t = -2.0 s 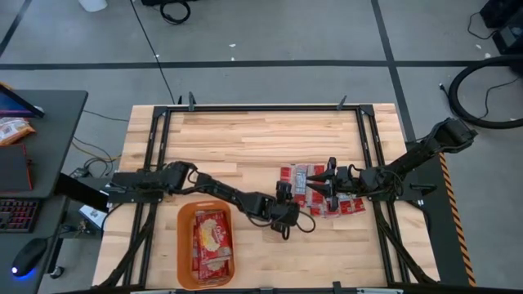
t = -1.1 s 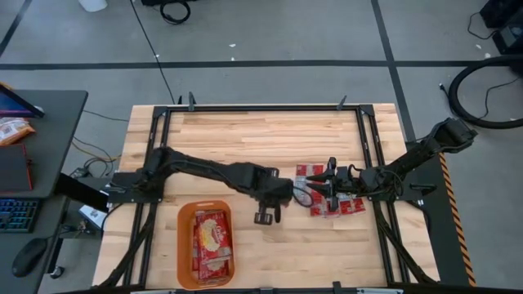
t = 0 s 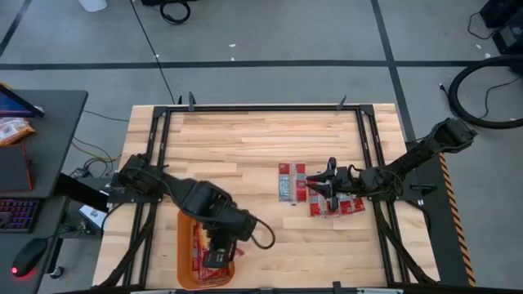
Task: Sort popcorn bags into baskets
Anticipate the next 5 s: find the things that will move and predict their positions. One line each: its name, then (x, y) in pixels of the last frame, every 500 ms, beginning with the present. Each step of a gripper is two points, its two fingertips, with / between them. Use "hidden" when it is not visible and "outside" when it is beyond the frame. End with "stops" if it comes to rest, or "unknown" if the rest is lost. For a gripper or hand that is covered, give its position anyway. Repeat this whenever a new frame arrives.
red popcorn bag: (223, 247) (209, 252) (211, 252) (211, 248) (212, 245) stops
robot's left gripper: (227, 248)/(227, 248) (217, 254)/(217, 254) (215, 254)/(215, 254) (212, 235)/(212, 235) (208, 220)/(208, 224) (231, 211)/(231, 221) (253, 198)/(254, 207) (273, 193)/(274, 201) (287, 194)/(287, 203) (274, 190)/(273, 197) (263, 195)/(262, 201)
robot's right gripper: (306, 184)/(306, 179) (306, 184)/(306, 179) (306, 184)/(306, 179) (306, 184)/(306, 178) (306, 184)/(306, 178) (306, 184)/(306, 178) (306, 184)/(306, 178) (306, 182)/(306, 177) (306, 183)/(306, 177) (304, 188)/(305, 183) (308, 220)/(308, 214)

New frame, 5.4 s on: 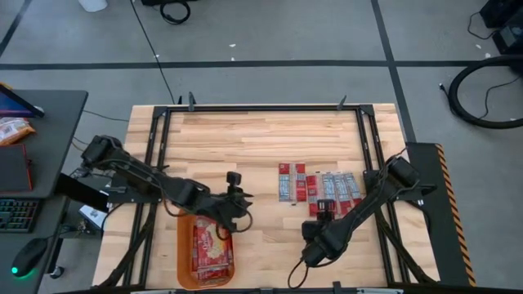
red popcorn bag: (323, 195) (323, 195) (323, 195) (321, 193) (320, 197) (310, 210) (278, 229) (239, 241) (219, 247) stops
robot's left gripper: (254, 195)/(254, 201) (245, 187)/(246, 194) (245, 189)/(245, 196) (245, 189)/(245, 196) (249, 195)/(249, 203) (246, 196)/(246, 205) (230, 196)/(228, 206) (212, 177)/(211, 188) (210, 171)/(210, 182) stops
robot's right gripper: (324, 226)/(324, 218) (322, 227)/(321, 213) (322, 219)/(322, 207) (321, 211)/(321, 206) (322, 208)/(322, 207) (310, 211)/(310, 211) (284, 220)/(284, 220) (247, 236)/(247, 236) (228, 247)/(228, 247) (220, 243)/(220, 243) (216, 228)/(215, 226)

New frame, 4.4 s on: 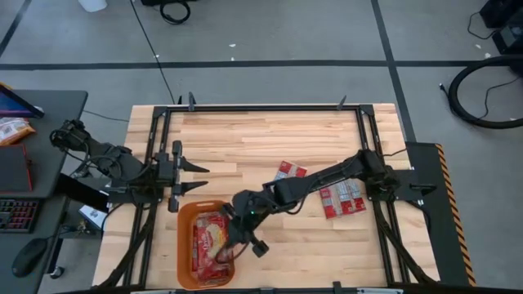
red popcorn bag: (287, 183) (287, 183) (287, 183) (287, 183) (287, 183) (287, 183) (287, 183) (278, 178) (243, 161) (235, 157) (235, 157)
red popcorn bag: (336, 196) (336, 196) (336, 196) (336, 196) (336, 196) (336, 196) (335, 196) (300, 191) (241, 184) (227, 185) (226, 186)
red popcorn bag: (347, 193) (347, 193) (347, 193) (347, 193) (347, 193) (347, 193) (347, 193) (322, 194) (301, 196) stops
robot's left gripper: (210, 171)/(210, 182) (210, 172)/(210, 183) (210, 172)/(210, 183) (209, 175)/(208, 185) (208, 175)/(208, 185) (208, 175)/(208, 185) (218, 178)/(218, 187) (231, 177)/(232, 186) (244, 181)/(245, 189) (248, 178)/(249, 185) (245, 175)/(248, 185)
robot's right gripper: (224, 249)/(224, 249) (217, 230)/(216, 229) (211, 219)/(209, 213) (247, 217)/(245, 212) (292, 199)/(291, 194) (325, 197)/(326, 192) (349, 206)/(354, 198) (330, 204)/(333, 196) (292, 204)/(294, 195) (297, 207)/(298, 198) (303, 204)/(305, 194)

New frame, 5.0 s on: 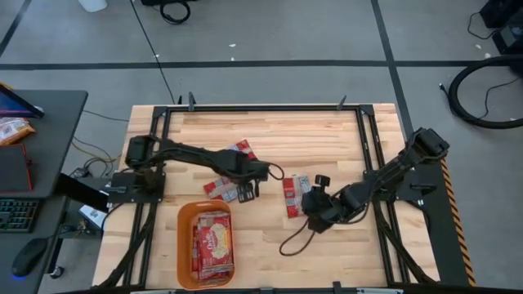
red popcorn bag: (226, 186) (226, 186) (230, 185) (243, 186) (241, 219) (227, 257) (216, 253) (213, 251) (212, 253) (209, 248) (207, 242)
robot's left gripper: (245, 175)/(248, 185) (241, 177)/(243, 186) (246, 181)/(247, 181) (257, 181)/(257, 181) (253, 217)/(253, 217) (237, 262)/(237, 262) (225, 259)/(225, 259) (213, 241)/(213, 241) (218, 237)/(218, 237) stops
robot's right gripper: (303, 204)/(305, 194) (301, 207)/(303, 198) (301, 208)/(302, 198) (301, 208)/(302, 198) (300, 208)/(301, 198) (298, 209)/(300, 199) (296, 208)/(298, 198) stops

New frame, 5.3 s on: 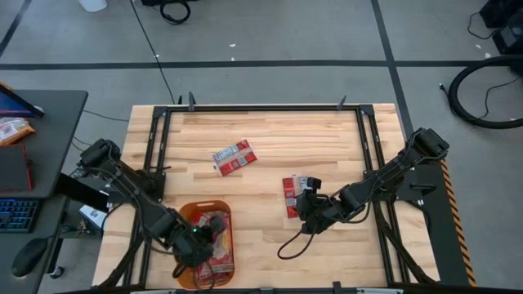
red popcorn bag: (235, 157) (235, 157) (235, 157) (235, 157) (235, 157) (235, 158) (238, 166) (246, 185) (253, 203) (225, 243) (207, 252)
robot's left gripper: (215, 243)/(213, 244) (211, 246)/(205, 256) (227, 216)/(228, 226) (235, 175)/(239, 184) (238, 157)/(243, 166) (235, 154)/(240, 162) (239, 162)/(239, 163) (241, 166)/(242, 166) (253, 201)/(252, 201) (225, 235)/(225, 236) (209, 246)/(209, 246)

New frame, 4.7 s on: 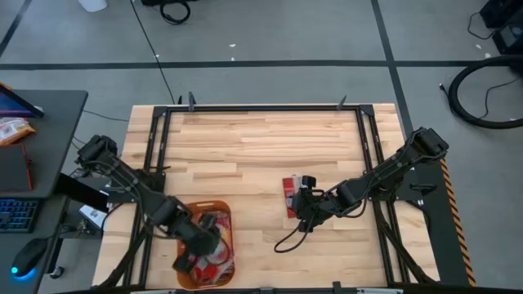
red popcorn bag: (211, 256) (205, 249) (202, 246) (200, 247) stops
red popcorn bag: (297, 197) (297, 197) (297, 197) (297, 197) (296, 197) (282, 203) (279, 205) (279, 205) (279, 205) (279, 203) (266, 210)
robot's left gripper: (210, 252)/(210, 252) (204, 241)/(204, 241) (200, 243)/(195, 247) (216, 229)/(211, 235) (221, 221)/(217, 228) (238, 215)/(235, 222) (246, 200)/(245, 208) (244, 205)/(243, 212) (244, 205)/(242, 213) (246, 207)/(244, 215) (254, 211)/(251, 224)
robot's right gripper: (289, 208)/(290, 198) (288, 209)/(289, 199) (289, 209)/(290, 199) (295, 200)/(298, 191) (300, 199)/(304, 191) (280, 204)/(281, 195) (287, 224)/(284, 214) (291, 224)/(289, 215) (296, 220)/(294, 212) (294, 214)/(294, 214) (278, 215)/(278, 214)

